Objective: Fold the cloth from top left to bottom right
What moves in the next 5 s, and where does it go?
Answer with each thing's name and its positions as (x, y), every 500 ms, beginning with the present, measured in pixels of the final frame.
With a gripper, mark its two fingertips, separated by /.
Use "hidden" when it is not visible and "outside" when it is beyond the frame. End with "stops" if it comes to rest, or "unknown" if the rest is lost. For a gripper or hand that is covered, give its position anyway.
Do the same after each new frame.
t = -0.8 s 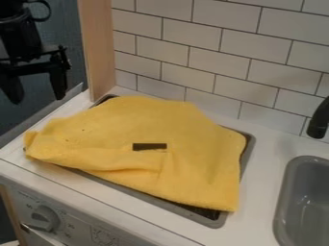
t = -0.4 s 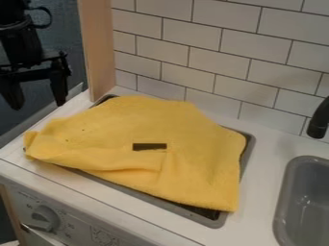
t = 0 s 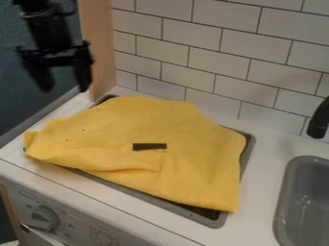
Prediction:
yellow cloth: (148, 147) (148, 147) (148, 147) (148, 147) (148, 147) (143, 145) (142, 145) (141, 142) (138, 146) (134, 152) (132, 156)
black robot gripper: (47, 91)/(84, 91) (94, 73)/(121, 80) (110, 77)/(132, 86) (119, 86)/(138, 95) (127, 95)/(143, 104) (133, 103)/(140, 107) (137, 107)/(142, 109) (143, 99)/(147, 102) (144, 114)/(148, 117) (143, 137)/(147, 139) (140, 150)/(148, 157)

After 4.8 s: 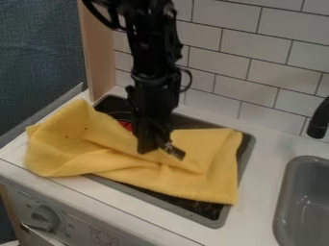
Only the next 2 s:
black robot gripper: (142, 150)/(147, 153) (137, 149)/(149, 163) (132, 148)/(152, 173) (126, 134)/(151, 163) (119, 110)/(149, 141)

